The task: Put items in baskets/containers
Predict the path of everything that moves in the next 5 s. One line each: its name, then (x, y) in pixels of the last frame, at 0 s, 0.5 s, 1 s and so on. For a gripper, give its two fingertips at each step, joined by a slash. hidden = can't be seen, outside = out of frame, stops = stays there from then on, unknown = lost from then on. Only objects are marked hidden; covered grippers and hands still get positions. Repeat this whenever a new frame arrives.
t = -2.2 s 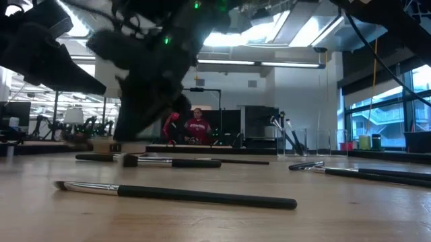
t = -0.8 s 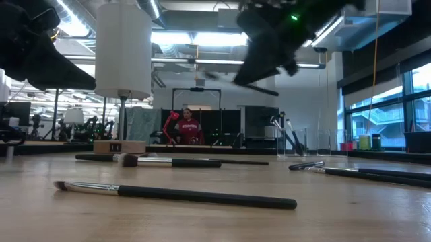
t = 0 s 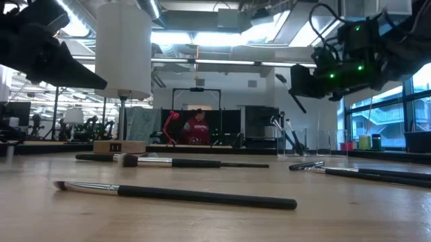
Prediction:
large-headed black makeup brush: (291, 93) (287, 103) (279, 112) (284, 131) stops
slim black and silver brush: (378, 172) (378, 172) (378, 172) (378, 172) (378, 172) (378, 172) (378, 172) (378, 172) (377, 172) (349, 143) (318, 116)
robot's left gripper: (105, 86)/(106, 85) (109, 90)/(110, 90) (109, 92)/(110, 92) (106, 98)/(106, 96) (101, 114)/(102, 113) (101, 117)/(102, 117) (104, 113)/(105, 114) (103, 115)/(103, 116) (102, 116)/(103, 116) (104, 114)/(104, 114) (110, 112)/(111, 114)
robot's right gripper: (288, 91)/(290, 92) (285, 100)/(287, 101) (276, 109)/(278, 109) (275, 110)/(281, 110) (276, 109)/(280, 109) (321, 93)/(325, 96) (363, 154)/(364, 154) (348, 156)/(348, 155) (355, 180)/(353, 176) (351, 173)/(351, 172) (298, 90)/(299, 90)

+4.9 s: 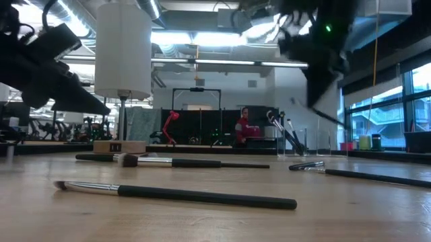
slim black and silver brush: (320, 114) (311, 125) (303, 136) stops
small-headed black makeup brush: (306, 165) (306, 165) (306, 165) (306, 165) (306, 165) (306, 165) (306, 165) (306, 165) (306, 165) (305, 165) (303, 145)
robot's left gripper: (109, 110)/(110, 112) (111, 116)/(112, 118) (106, 125)/(106, 126) (98, 124)/(98, 124) (101, 121)/(100, 122) (103, 118)/(102, 119) (102, 120)/(101, 120) (100, 122)/(100, 122) stops
robot's right gripper: (308, 107)/(309, 107) (299, 73)/(299, 73) (288, 93)/(289, 93) (291, 97)/(296, 100) (309, 130)/(316, 133) (316, 137)/(308, 136) (291, 118)/(282, 116) (318, 147)/(297, 144) (328, 162)/(316, 161) (321, 168)/(318, 167) (327, 126)/(326, 126)

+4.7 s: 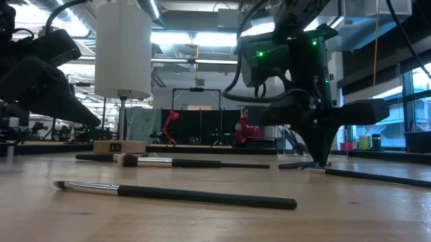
small-headed black makeup brush: (304, 165) (302, 132) (299, 99) (313, 104) (309, 104) (304, 93) (316, 93) (334, 109) (329, 121) (332, 137) (360, 159)
robot's left gripper: (100, 123)/(99, 123) (100, 123)/(99, 123) (98, 125)/(97, 125) (95, 129)/(93, 128) (97, 126)/(96, 125) (95, 128)/(94, 127) (93, 130)/(92, 129) (99, 124)/(98, 124) stops
robot's right gripper: (323, 165)/(322, 165) (310, 103)/(308, 103) (314, 93)/(313, 93) (328, 97)/(327, 96) (322, 107)/(321, 106) (320, 94)/(321, 95) (337, 93)/(338, 94) (350, 100)/(351, 101) (348, 110)/(350, 111) (339, 111)/(345, 113) (343, 108)/(349, 110)

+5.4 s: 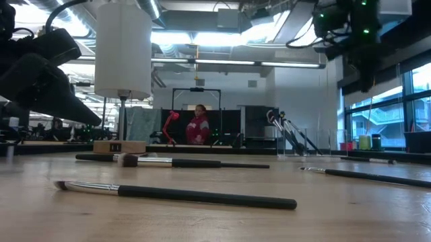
small-headed black makeup brush: (368, 160) (370, 160) (371, 160) (372, 160) (372, 160) (372, 160) (372, 160) (372, 160) (372, 160) (372, 160) (351, 148)
robot's left gripper: (100, 122)/(100, 122) (106, 119)/(106, 119) (100, 128)/(99, 128) (101, 124)/(101, 124) (160, 95)/(162, 94) (227, 101)/(232, 102) (213, 117)/(215, 121) (209, 72)/(211, 73) (207, 70)/(210, 72) (203, 74)/(205, 76) (205, 78)/(206, 80)
robot's right gripper: (368, 94)/(366, 93) (395, 129)/(385, 128) (379, 146)/(375, 143) (306, 104)/(306, 105) outside/(287, 5) (313, 66)/(315, 70) (361, 133)/(366, 132) (368, 149)/(378, 147) (372, 160)/(380, 159) (379, 168)/(380, 168) (369, 154)/(370, 155)

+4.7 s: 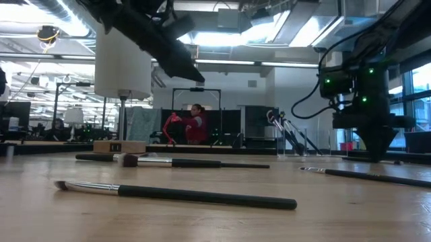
small-headed black makeup brush: (372, 161) (337, 139) (308, 114) (288, 109) (277, 103) (279, 102) (265, 86) (259, 77) (258, 67) (258, 53) (257, 52)
robot's left gripper: (200, 77)/(203, 81) (209, 75)/(209, 77) (229, 68)/(226, 75) (251, 83)/(246, 100) (265, 99)/(259, 118) (257, 107)/(256, 110) (257, 113)/(256, 115) (261, 111)/(261, 111) (259, 105)/(259, 104) (263, 83)/(262, 82) (261, 82)/(261, 80)
robot's right gripper: (384, 168)/(386, 168) (348, 139)/(350, 141) (311, 114)/(312, 116) (292, 109)/(294, 112) (277, 102)/(278, 106) (277, 101)/(278, 105) (266, 68)/(267, 78) (268, 39)/(268, 47) (272, 52)/(273, 60) (262, 43)/(261, 53) (266, 35)/(262, 45)

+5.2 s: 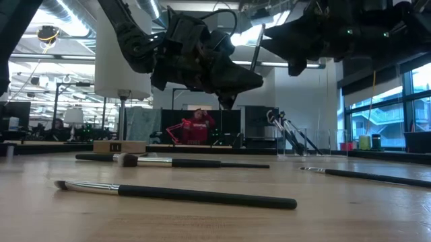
small-headed black makeup brush: (257, 52) (257, 52) (255, 63) (281, 84) (296, 106) (303, 125) (306, 135) stops
robot's left gripper: (261, 82)/(261, 80) (261, 83)/(260, 82) (262, 93)/(262, 90) (232, 139)/(239, 135) (229, 142)/(236, 138) (225, 145)/(231, 144) (223, 136)/(229, 134) (189, 112)/(193, 115) (183, 83)/(188, 83) (168, 90)/(171, 94) (149, 94)/(152, 102)
robot's right gripper: (264, 32)/(260, 42) (251, 45)/(249, 52) (249, 54)/(249, 56) (272, 80)/(274, 80) (296, 102)/(299, 101) (295, 115)/(297, 114) (284, 113)/(286, 112) (259, 80)/(261, 81) (268, 88)/(268, 91) (263, 106)/(263, 107) (153, 106)/(154, 107)

